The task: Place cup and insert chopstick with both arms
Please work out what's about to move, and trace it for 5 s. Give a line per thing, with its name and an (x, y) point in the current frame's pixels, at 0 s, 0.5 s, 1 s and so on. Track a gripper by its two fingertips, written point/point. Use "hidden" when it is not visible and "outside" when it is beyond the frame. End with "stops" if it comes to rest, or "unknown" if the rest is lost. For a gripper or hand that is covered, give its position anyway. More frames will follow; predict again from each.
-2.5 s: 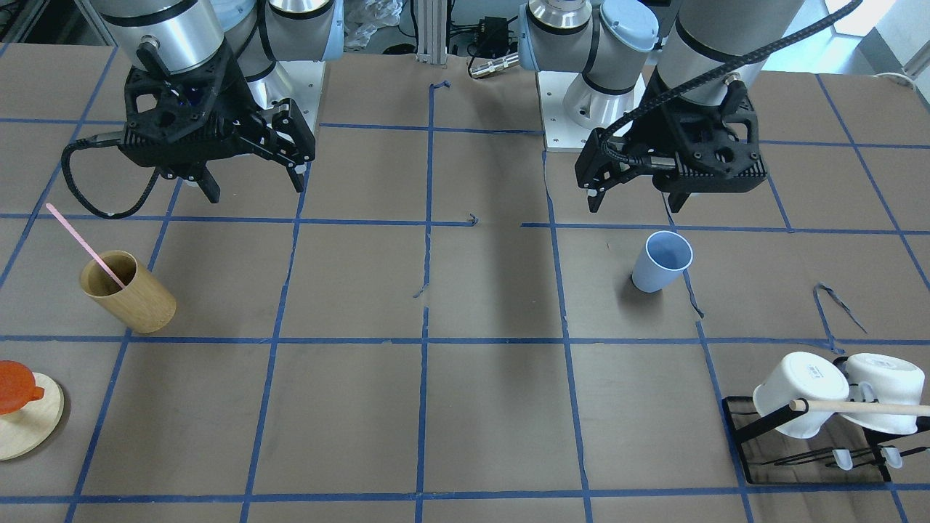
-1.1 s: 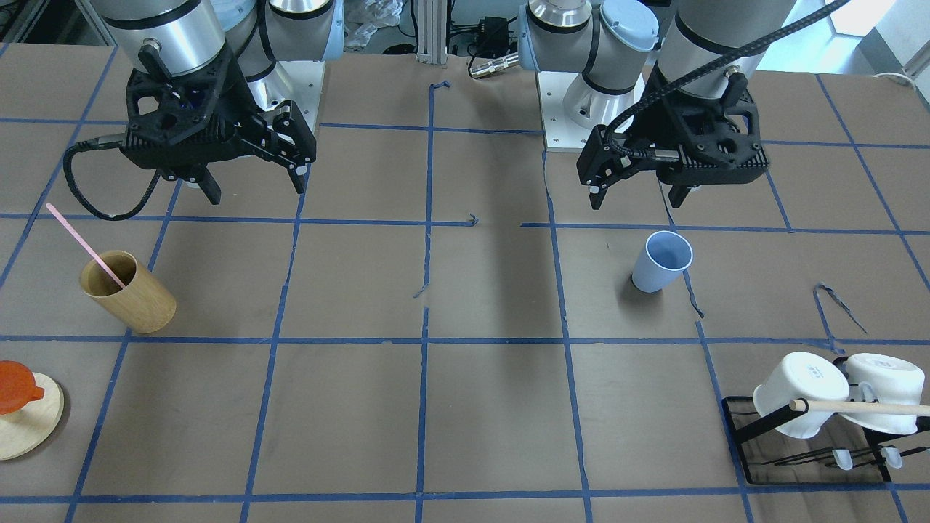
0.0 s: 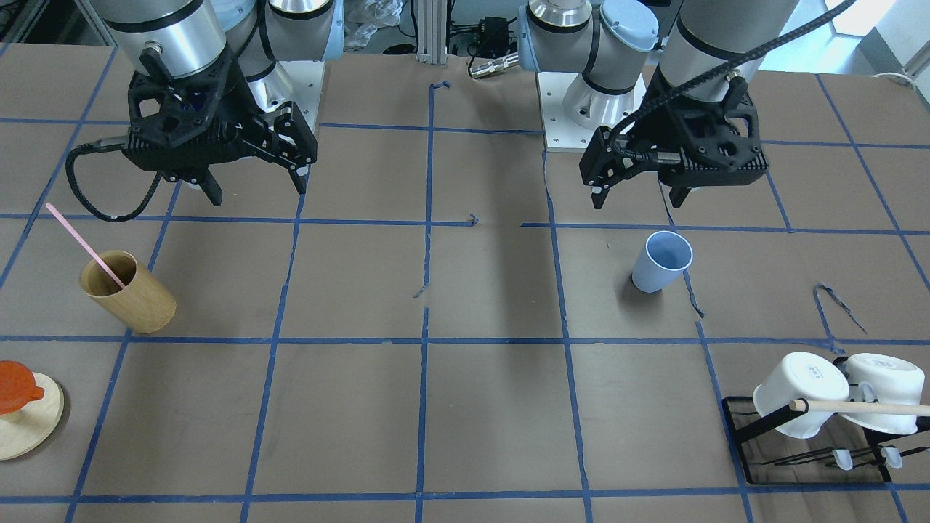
light blue cup: (661, 261) (660, 262) (659, 262) (658, 263) (643, 274) (607, 276) (509, 247) (436, 226) (429, 230) stops
robot's left gripper: (669, 203)/(598, 204) (668, 220)/(607, 222) (671, 246)/(620, 247) (652, 251)/(618, 251) (643, 262)/(640, 262) (580, 274)/(577, 275) (455, 236)/(452, 237) (417, 219)/(412, 220) (453, 238)/(414, 246) (585, 216)/(521, 220) (646, 178)/(579, 179)
robot's right gripper: (301, 191)/(225, 200) (301, 191)/(225, 200) (301, 191)/(224, 201) (290, 195)/(213, 209) (238, 208)/(166, 227) (162, 207)/(90, 228) (107, 212)/(38, 234) (90, 214)/(26, 242) (100, 211)/(40, 241) (96, 212)/(58, 233) (78, 221)/(71, 225)

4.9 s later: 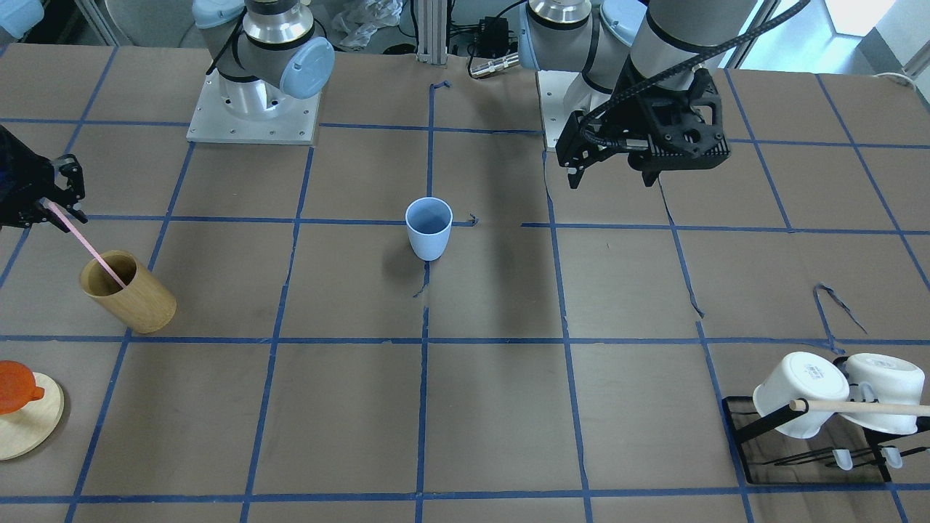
pink chopstick: (99, 259) (84, 242) (69, 226) (54, 209) (161, 179) (278, 148) (359, 136) (384, 154) (410, 172) (418, 190) (421, 195)
robot's right gripper: (81, 220)/(69, 227) (72, 216)/(66, 218) (54, 199)/(48, 202) (20, 160)/(13, 163) (51, 79)/(43, 82) (241, 77)/(234, 79) (372, 91)/(366, 92) (409, 120)/(404, 121) (409, 130)/(404, 131) (415, 151)/(410, 151) (416, 163)/(411, 164)

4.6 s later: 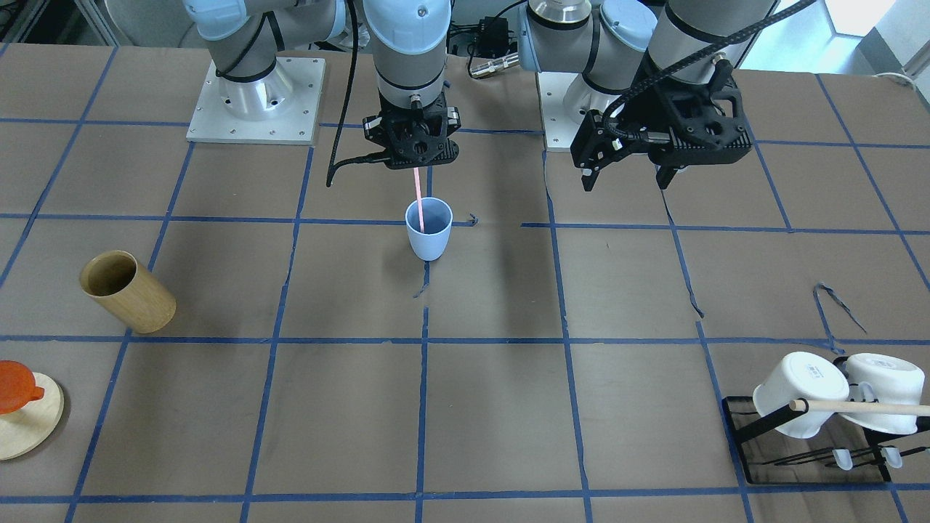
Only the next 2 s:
robot's right gripper: (415, 154)/(410, 155) (416, 165)/(411, 166) (426, 174)/(406, 177) (440, 185)/(388, 194) (363, 194)/(289, 204)

